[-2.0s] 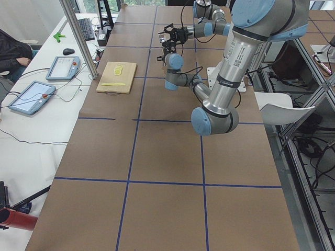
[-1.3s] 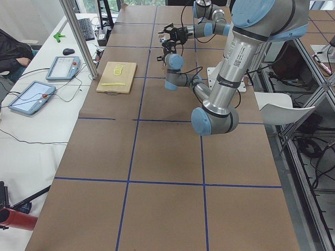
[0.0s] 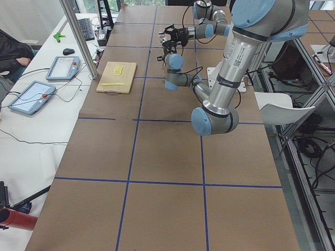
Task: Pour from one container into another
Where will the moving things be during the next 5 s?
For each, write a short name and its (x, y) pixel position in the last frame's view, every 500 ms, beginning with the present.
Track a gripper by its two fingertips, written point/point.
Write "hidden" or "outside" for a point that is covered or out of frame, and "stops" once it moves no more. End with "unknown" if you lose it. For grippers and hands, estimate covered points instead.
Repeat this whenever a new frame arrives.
steel jigger: (167, 45) (167, 45) (167, 45) (165, 45) (164, 45) (161, 45) (154, 47) (149, 55) (143, 63) (138, 72) (142, 83)
clear glass cup: (163, 38) (163, 37) (163, 36) (163, 34) (164, 32) stops
robot's left gripper: (163, 58)/(166, 57) (163, 58)/(166, 57) (163, 58)/(166, 58) (163, 58)/(166, 58) (163, 58)/(166, 58) (157, 56)/(160, 56) (151, 55)/(154, 55) (147, 57)/(150, 56) (144, 66)/(147, 64) (136, 76)/(138, 74) (134, 86)/(135, 83)

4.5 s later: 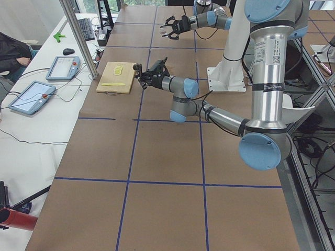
steel jigger: (138, 71) (141, 82) (145, 94) (149, 102) (153, 107) (158, 111) (163, 113) (165, 114) (167, 115) stops
robot's left gripper: (136, 76)/(138, 73) (133, 85)/(135, 82) (141, 97)/(142, 94) (144, 107)/(144, 104) (147, 111)/(148, 108) (154, 114)/(155, 112) (161, 115)/(161, 113) (163, 118)/(163, 115) stops

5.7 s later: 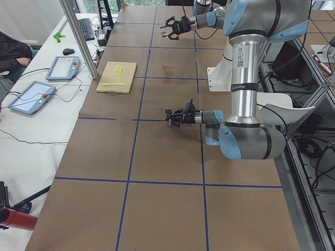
robot's left gripper: (166, 119)/(167, 117) (166, 120)/(167, 117) (166, 120)/(167, 117) (166, 121)/(167, 118) (166, 121)/(167, 118) (168, 122)/(169, 119) (169, 122)/(170, 119) (169, 122)/(170, 119) (169, 124)/(171, 117) (169, 124)/(172, 113) (168, 119)/(171, 107)

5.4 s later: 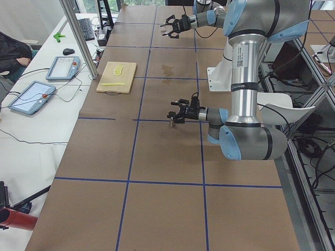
robot's left gripper: (167, 116)/(171, 104) (165, 116)/(171, 105) (152, 108)/(162, 102) (122, 114)/(136, 111) (116, 151)/(130, 143) (136, 194)/(145, 178) (153, 192)/(156, 173) (150, 183)/(154, 164) (148, 182)/(152, 163) stops

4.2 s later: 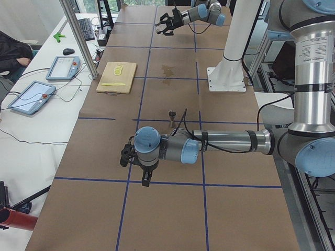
clear glass cup: (159, 28) (161, 27) (162, 28) (163, 32) (164, 36) (166, 39) (169, 41) (171, 43) stops
robot's right gripper: (155, 32)/(153, 25) (156, 31)/(155, 25) (159, 29)/(158, 24) (159, 34)/(159, 31) (160, 38)/(160, 35) (164, 42)/(164, 39) (167, 44)/(166, 41) (167, 45)/(167, 42) stops

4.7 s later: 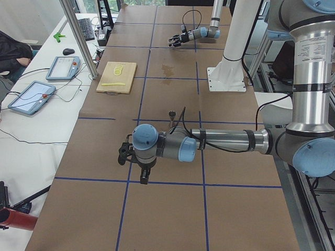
robot's right gripper: (168, 46)/(167, 41) (168, 46)/(168, 40) (168, 47)/(168, 41) (168, 47)/(168, 41) (168, 46)/(167, 40) (167, 45)/(167, 39) (167, 41)/(167, 34) (161, 35)/(160, 29) (154, 24)/(153, 18) (159, 8)/(157, 3) (169, 3)/outside

